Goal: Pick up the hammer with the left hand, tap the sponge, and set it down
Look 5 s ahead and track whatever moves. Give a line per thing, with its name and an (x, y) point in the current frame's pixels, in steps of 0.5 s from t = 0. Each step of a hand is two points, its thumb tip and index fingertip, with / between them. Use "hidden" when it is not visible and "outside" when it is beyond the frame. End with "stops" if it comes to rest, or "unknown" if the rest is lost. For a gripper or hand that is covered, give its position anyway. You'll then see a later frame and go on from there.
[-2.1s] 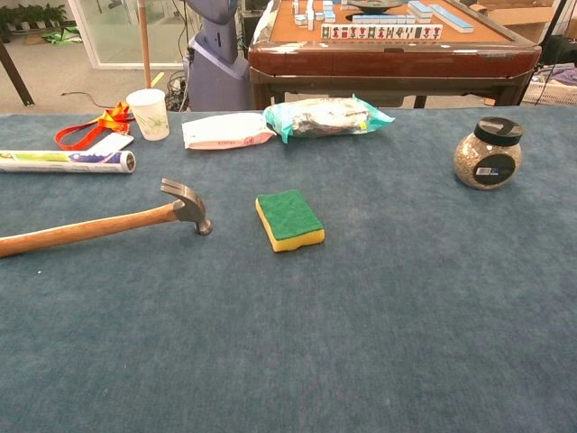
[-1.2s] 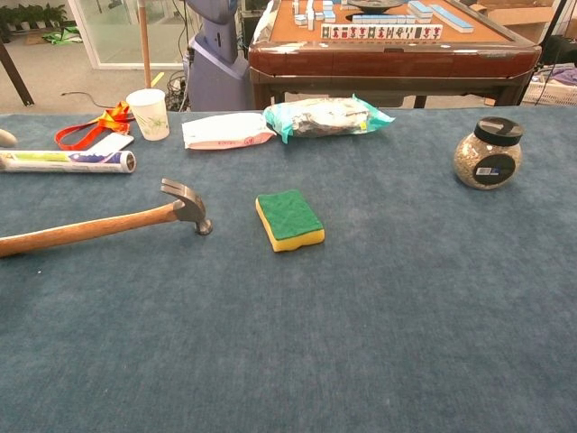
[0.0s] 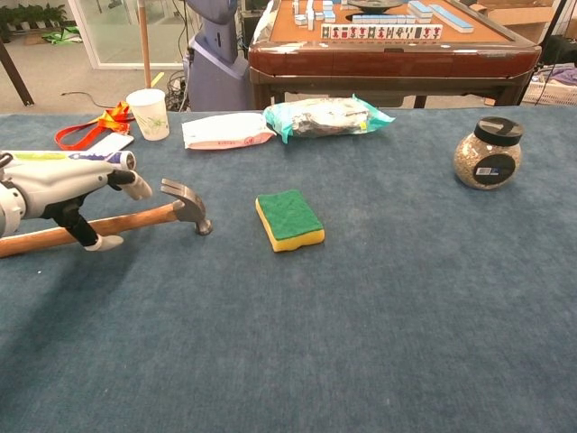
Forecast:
claw hammer with wooden handle: (102, 226) (102, 226) (102, 226) (102, 226) (102, 226) (102, 225) (103, 222) (103, 214) (105, 204) (111, 191) (135, 169)
left robot hand: (124, 240)/(141, 198) (137, 234)/(139, 208) (139, 233)/(134, 214) (133, 233)/(132, 215) (129, 231)/(133, 215) (128, 228)/(133, 213) (128, 227)/(133, 210) (126, 220)/(133, 204) (127, 210)/(134, 198) (132, 198)/(139, 194) (150, 177)/(164, 178)

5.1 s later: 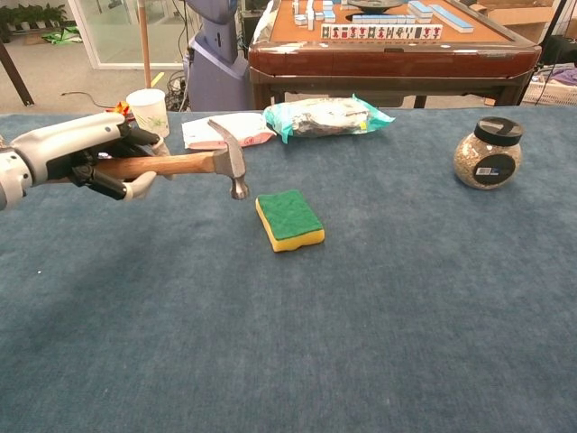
claw hammer with wooden handle: (140, 165) (178, 156) (189, 143) (179, 152) (187, 143) (201, 175) (207, 153) (208, 172) (184, 171) (153, 161) (132, 178)
left robot hand: (154, 173)/(169, 175) (189, 165)/(208, 168) (202, 154)/(219, 154) (204, 163)/(219, 159) (213, 152)/(226, 149) (226, 187)/(239, 179) (229, 164)/(242, 157) (232, 184)/(246, 177) (208, 182)/(223, 175) (178, 171)/(193, 165) (159, 188)/(173, 180)

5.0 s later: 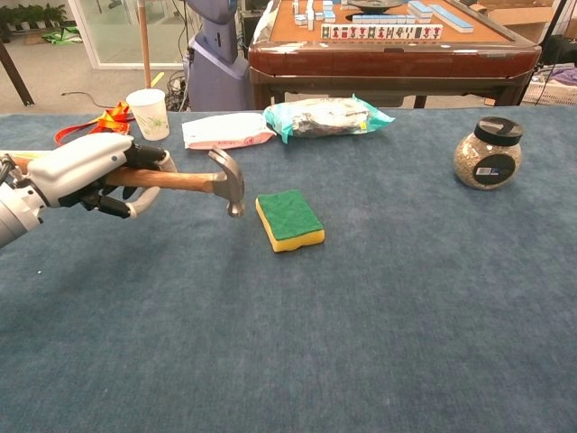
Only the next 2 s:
claw hammer with wooden handle: (132, 178) (145, 211) (144, 240) (144, 246) (144, 246)
left robot hand: (159, 188)/(173, 180) (160, 201)/(197, 141) (100, 188)/(133, 138) outside outside

